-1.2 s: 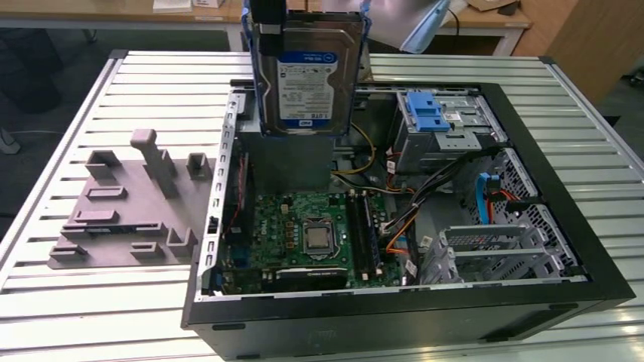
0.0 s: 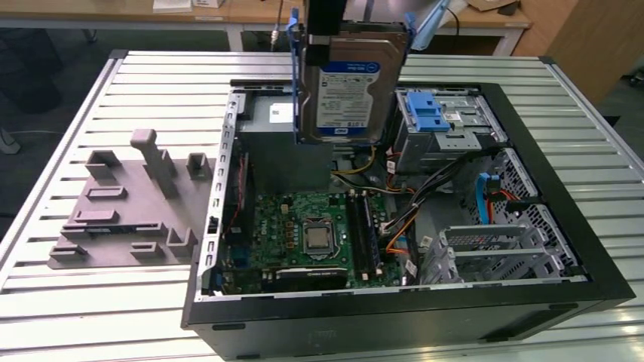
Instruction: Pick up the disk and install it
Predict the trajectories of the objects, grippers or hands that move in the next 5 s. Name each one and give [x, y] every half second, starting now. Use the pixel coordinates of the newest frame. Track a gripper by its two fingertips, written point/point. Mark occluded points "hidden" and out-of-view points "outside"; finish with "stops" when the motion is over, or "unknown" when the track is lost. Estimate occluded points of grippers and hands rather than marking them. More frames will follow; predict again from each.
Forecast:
hard disk in blue caddy: [348, 84] [352, 85] [356, 86] [360, 86] [363, 88] [364, 92] [366, 98] [376, 103] [389, 108] [397, 117] [405, 127]
black robot gripper: [317, 63]/[317, 52] [322, 64]/[322, 53] [327, 64]/[326, 53] [332, 65]/[331, 54] [335, 67]/[334, 55] [336, 69]/[335, 58] [338, 76]/[337, 65] [347, 82]/[346, 71] [362, 86]/[360, 75] [369, 98]/[367, 87] [376, 110]/[373, 98]

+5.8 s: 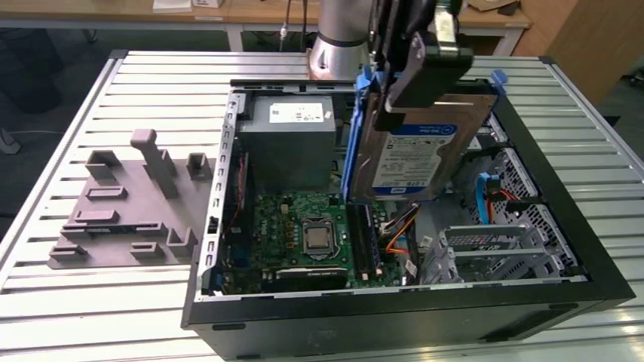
hard disk in blue caddy: [417, 142] [425, 149] [434, 157] [443, 164] [458, 168] [473, 172] [488, 176] [499, 181] [505, 185] [518, 188] [528, 189]
black robot gripper: [386, 129]/[383, 116] [395, 137]/[392, 124] [404, 145]/[400, 132] [413, 154]/[409, 140] [434, 158]/[429, 144] [454, 163]/[449, 149] [475, 167]/[470, 153] [490, 172]/[484, 158] [496, 178]/[490, 164] [510, 182]/[504, 168] [522, 183]/[515, 169]

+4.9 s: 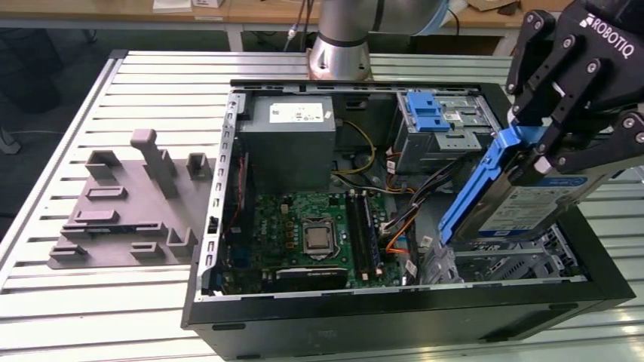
black robot gripper: [521, 183]/[514, 169] [525, 184]/[518, 170] [529, 185]/[522, 170] [534, 186]/[527, 172] [535, 187]/[528, 172] [535, 187]/[528, 173] [533, 187]/[526, 173] [531, 188]/[524, 174] [528, 191]/[521, 177] [525, 194]/[518, 180] [522, 198]/[515, 184]

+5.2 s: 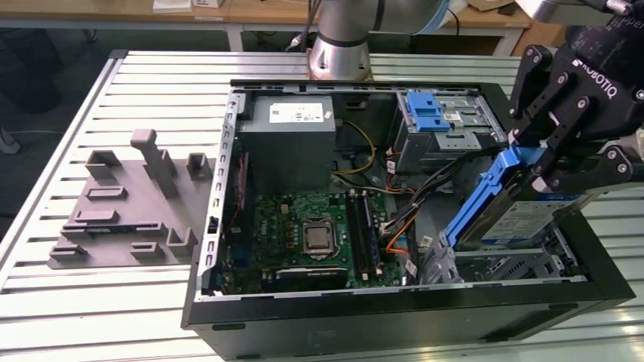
hard disk in blue caddy: [527, 201] [527, 202] [521, 209] [507, 225] [492, 242] [480, 255] stops
black robot gripper: [520, 199]/[513, 185] [520, 200]/[513, 185] [518, 201]/[510, 184] [516, 204]/[505, 181] [513, 207]/[500, 178] [510, 209]/[495, 179] [503, 209]/[491, 197] stops

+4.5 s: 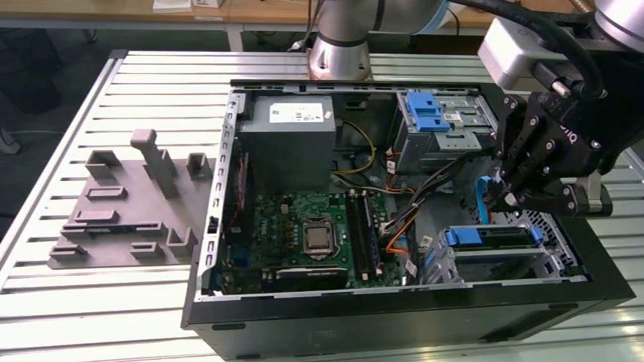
black robot gripper: [497, 210]/[489, 200] [502, 210]/[494, 200] [506, 210]/[498, 201] [514, 210]/[505, 201] [526, 210]/[517, 201] [533, 208]/[524, 200] [524, 205]/[516, 197] [521, 204]/[513, 196] [520, 203]/[512, 195] stops

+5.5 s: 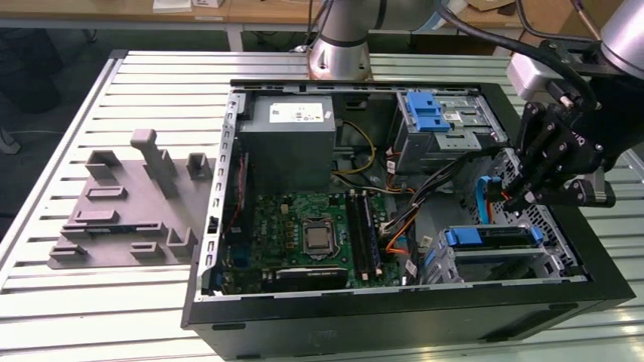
black robot gripper: [513, 209]/[506, 201] [512, 210]/[506, 202] [511, 210]/[505, 202] [511, 211]/[505, 203] [514, 222]/[508, 214] [516, 229]/[509, 221] [514, 230]/[508, 222] [512, 231]/[506, 223] stops

